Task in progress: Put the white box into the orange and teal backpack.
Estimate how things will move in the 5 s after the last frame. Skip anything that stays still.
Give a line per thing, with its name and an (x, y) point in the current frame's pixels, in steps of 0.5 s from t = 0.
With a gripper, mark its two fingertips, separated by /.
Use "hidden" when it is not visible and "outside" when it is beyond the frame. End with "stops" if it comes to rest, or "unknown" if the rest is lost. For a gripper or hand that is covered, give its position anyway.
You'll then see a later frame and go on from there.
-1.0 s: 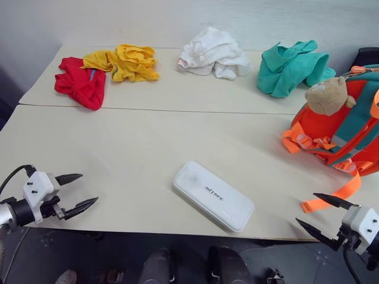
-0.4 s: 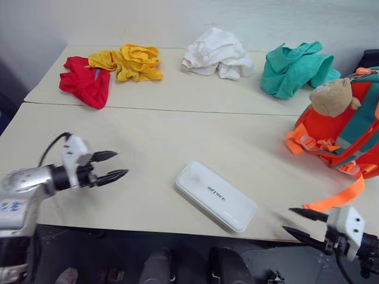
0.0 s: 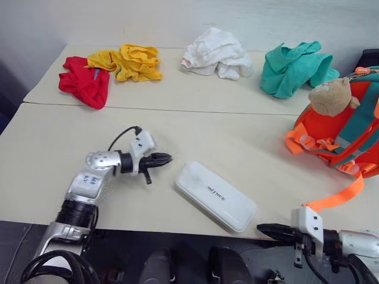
white box: (216, 196) (205, 187) (194, 179) (191, 178) (187, 177) (181, 176) (160, 160) (143, 164) (130, 146) (102, 138) (117, 115)
orange and teal backpack: (349, 124) (347, 123) (347, 123) (347, 123) (347, 123) (347, 123) (344, 121) (342, 117) (327, 114) (255, 119) (251, 126)
tan plush keychain: (331, 97) (329, 96) (327, 95) (327, 95) (327, 95) (326, 95) (322, 94) (317, 92) (285, 86) (193, 115) (204, 134)
left gripper: (172, 156)/(172, 159) (173, 161)/(174, 163) (155, 173)/(156, 176) (161, 175)/(162, 174) (166, 176)/(169, 173) (166, 178)/(170, 173) (144, 168)/(147, 162) (129, 177)/(132, 171) (119, 162)/(120, 155) (95, 153)/(95, 147) (110, 134)/(110, 128)
right gripper: (257, 225)/(256, 228) (238, 209)/(237, 212) (233, 185)/(233, 187) (230, 184)/(230, 187) (227, 184)/(226, 186) (229, 186)/(229, 188) (336, 184)/(314, 198) (319, 125)/(316, 128) (275, 114)/(274, 118) (209, 147)/(208, 150) (231, 159)/(230, 162)

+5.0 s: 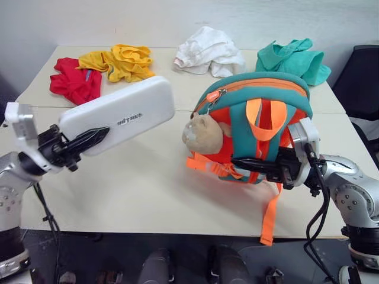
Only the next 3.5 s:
white box: (117, 115) (163, 111) (205, 109) (235, 110) hidden hidden hidden hidden
orange and teal backpack: (251, 126) (255, 126) (258, 125) (259, 125) (257, 123) (255, 122) (253, 121) (252, 123)
tan plush keychain: (204, 134) (205, 133) (207, 132) (208, 132) (203, 128) (201, 125) (196, 125) (184, 139)
left gripper: (110, 134)/(110, 128) (155, 126)/(155, 122) (198, 118)/(197, 118) (217, 116)/(215, 124) (187, 114)/(183, 138) (188, 114)/(186, 139) (186, 117)/(190, 130) (176, 131)/(181, 142)
right gripper: (231, 159)/(230, 162) (231, 160)/(231, 163) (231, 161)/(231, 163) (230, 158)/(230, 160) (229, 152)/(229, 154) (228, 148)/(227, 151) (229, 147)/(228, 150) (235, 148)/(234, 150)

